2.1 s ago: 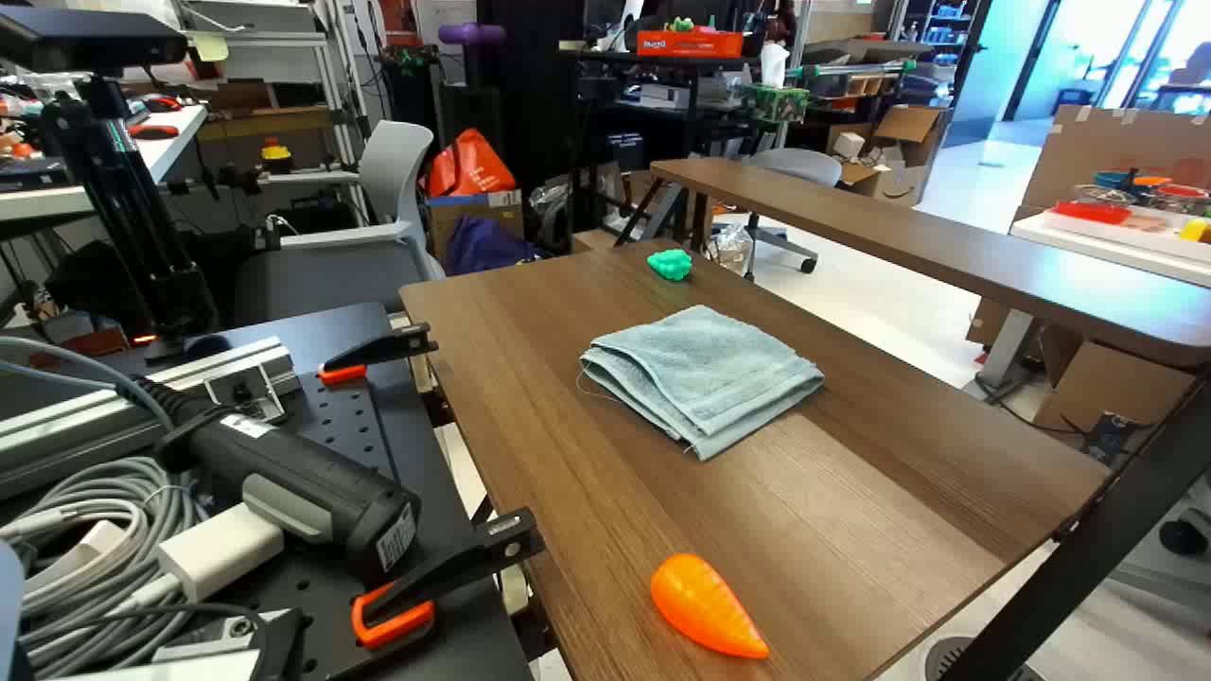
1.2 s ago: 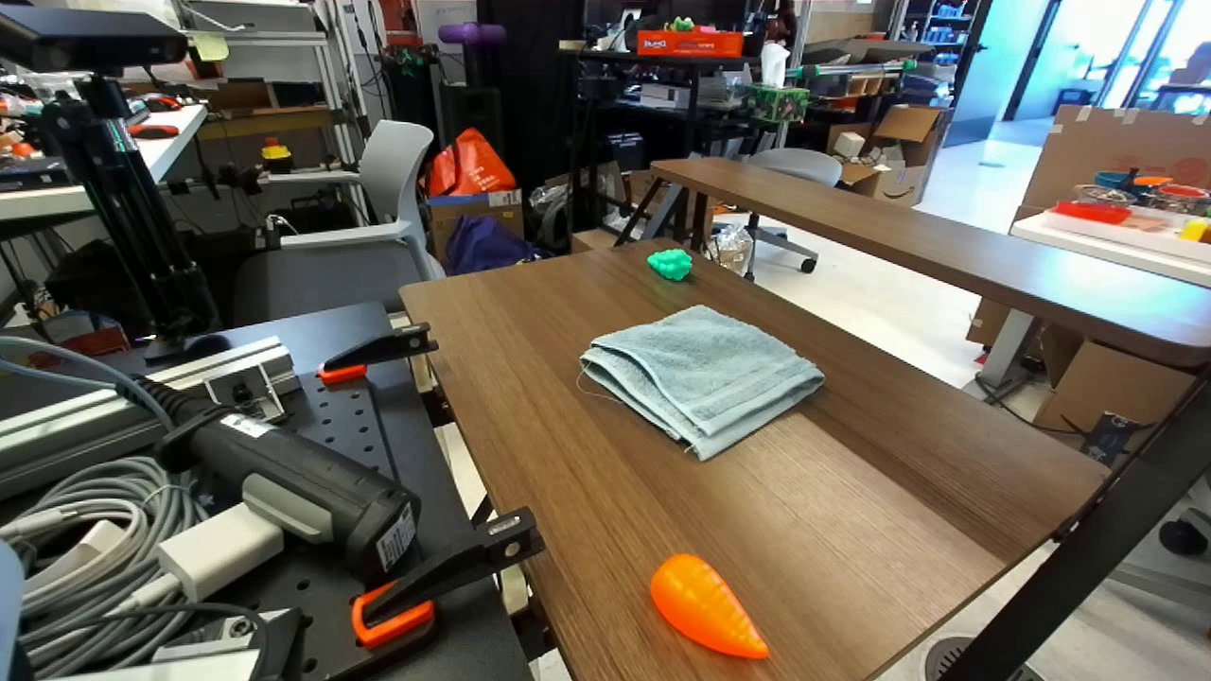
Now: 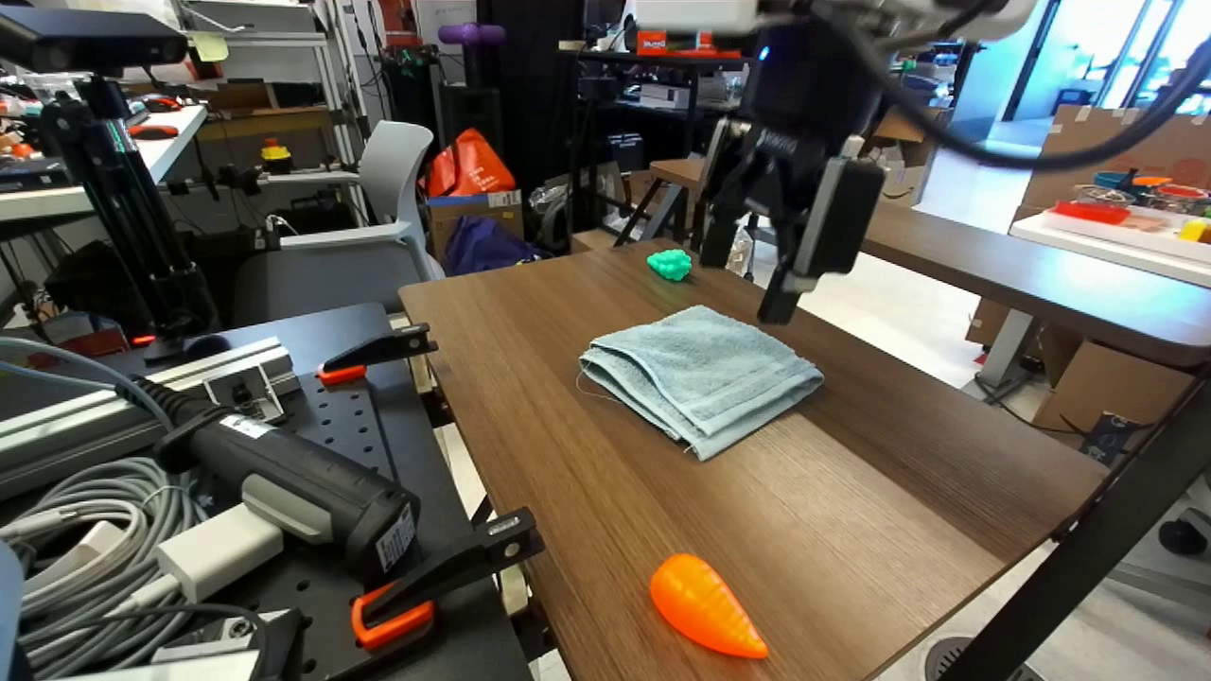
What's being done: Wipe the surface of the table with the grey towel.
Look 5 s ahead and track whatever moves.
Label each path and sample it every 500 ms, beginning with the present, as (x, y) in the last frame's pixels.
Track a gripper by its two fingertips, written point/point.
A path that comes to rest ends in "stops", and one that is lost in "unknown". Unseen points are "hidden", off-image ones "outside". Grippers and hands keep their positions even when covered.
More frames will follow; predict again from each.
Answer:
grey folded towel: (702, 376) (713, 375) (721, 376) (721, 378) (721, 378) (723, 380) (735, 383) (802, 404) (907, 456) (881, 497) (779, 488)
gripper: (771, 323)/(713, 272) (705, 439)/(664, 385) (728, 437)/(683, 383) (733, 362)/(692, 309) (720, 337)/(688, 286) (721, 415)/(692, 357) (723, 419)/(694, 360) (774, 458)/(758, 397) (892, 529)/(863, 459) (883, 571)/(829, 494) (787, 562)/(721, 495)

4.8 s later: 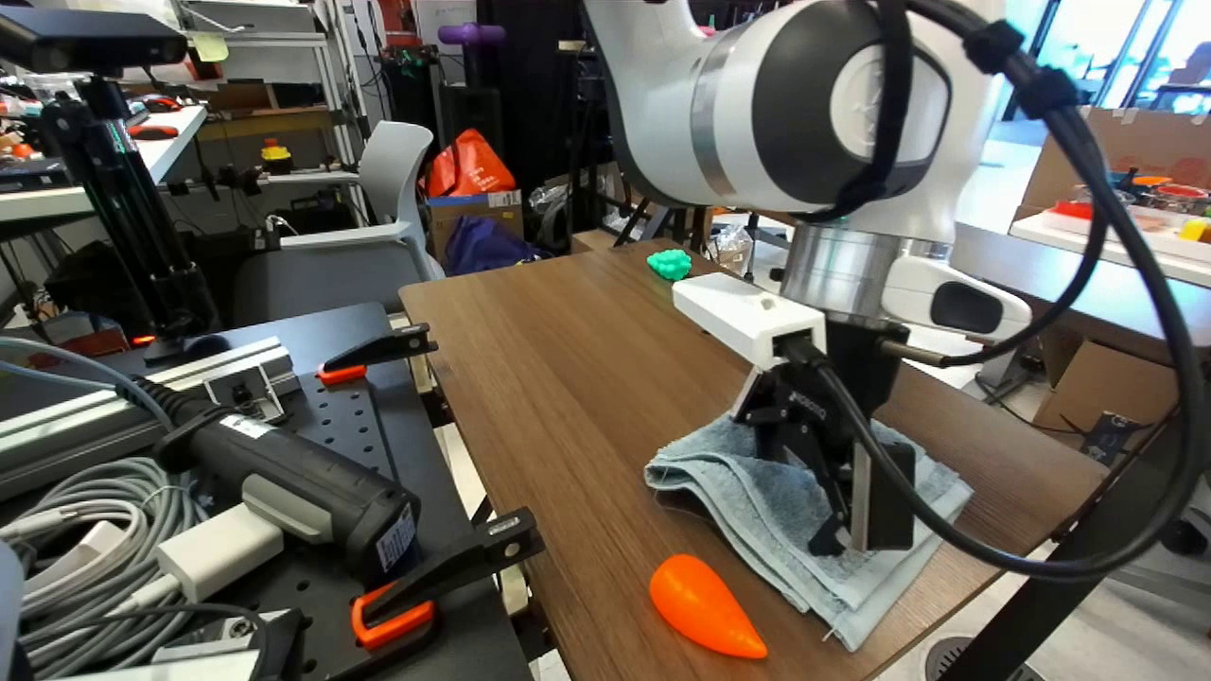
grey folded towel: (810, 513) (734, 451) (673, 350) (700, 327) (753, 352) (694, 382) (597, 393) (547, 393) (546, 387) (528, 355) (512, 310)
gripper: (820, 576)/(758, 501) (757, 512)/(697, 456) (667, 383)/(644, 335) (716, 365)/(701, 315) (783, 397)/(767, 341) (717, 442)/(689, 389) (602, 445)/(564, 405) (588, 431)/(547, 398) (596, 435)/(556, 401) (557, 394)/(525, 362) (529, 345)/(504, 311)

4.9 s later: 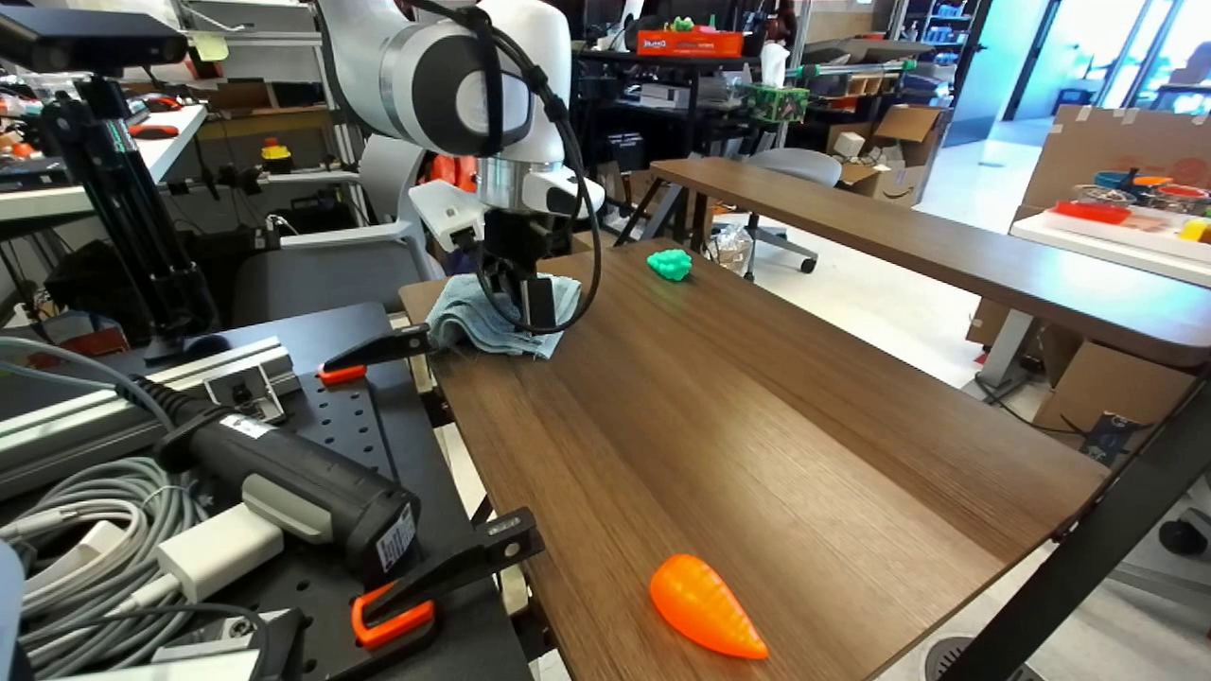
grey folded towel: (505, 314) (530, 299) (564, 301) (587, 346) (607, 386) (607, 386) (607, 386) (607, 386) (601, 381) (601, 380) (636, 403)
gripper: (526, 352)/(501, 319) (554, 335)/(533, 300) (589, 341)/(568, 304) (618, 387)/(592, 341) (642, 421)/(604, 360) (605, 412)/(568, 354) (585, 337)/(554, 294) (619, 339)/(591, 302) (586, 403)/(572, 356) (589, 403)/(576, 356) (630, 418)/(620, 369)

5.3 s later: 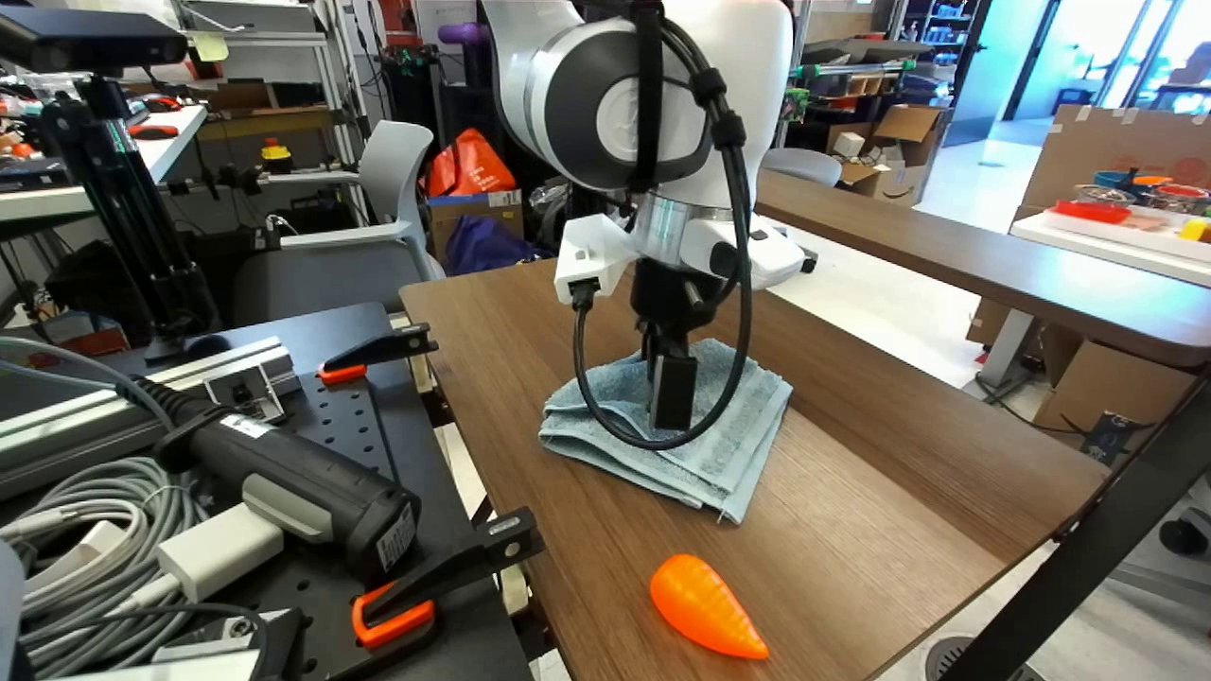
grey folded towel: (670, 426) (647, 420) (628, 419) (677, 439) (725, 456) (741, 459) (748, 466) (803, 457) (865, 445) (915, 429) (795, 361)
gripper: (653, 442)/(644, 389) (637, 441)/(620, 392) (612, 439)/(596, 391) (656, 452)/(651, 401) (712, 470)/(712, 415) (716, 470)/(718, 414) (714, 460)/(719, 411) (837, 518)/(855, 463) (900, 501)/(926, 441) (885, 438)/(903, 375) (780, 371)/(778, 312)

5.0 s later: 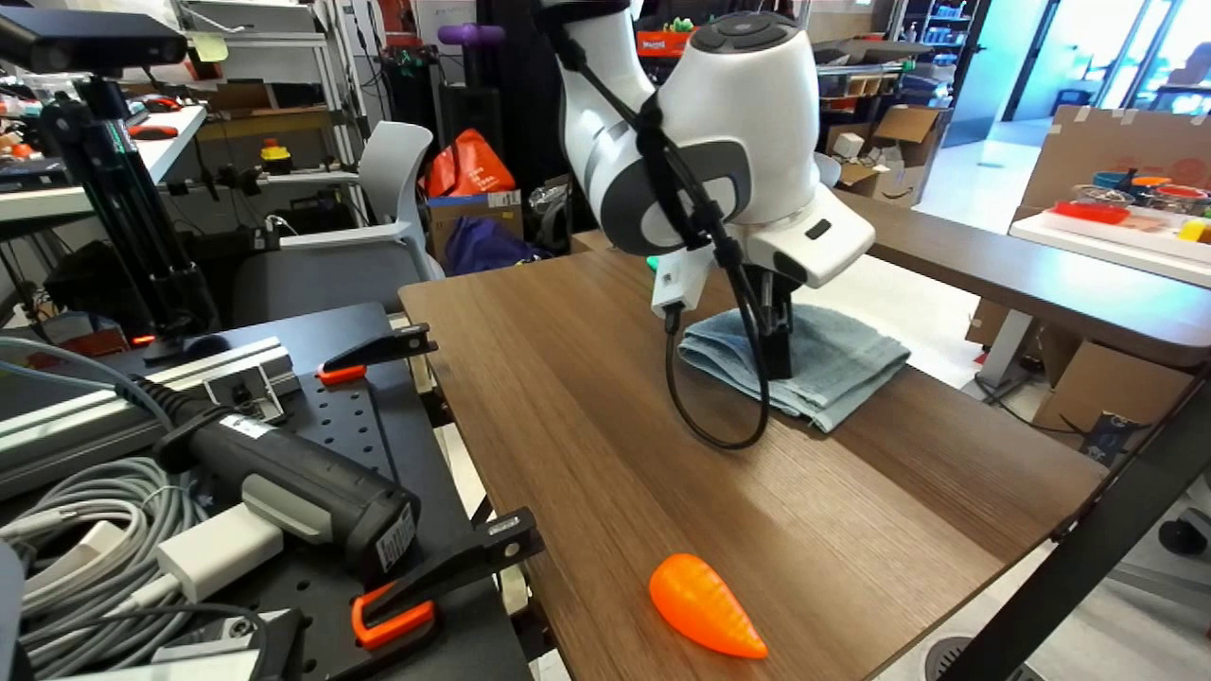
grey folded towel: (795, 361) (719, 339) (658, 344) (602, 330) (588, 319) (577, 314) (537, 301) (500, 291) (542, 312) (609, 355) (601, 371)
gripper: (780, 371)/(778, 312) (706, 349)/(697, 293) (643, 362)/(630, 308) (601, 350)/(581, 305) (586, 340)/(560, 305) (586, 339)/(560, 301) (534, 321)/(504, 286) (489, 310)/(457, 278) (538, 328)/(504, 300) (612, 380)/(576, 351) (597, 389)/(561, 360)

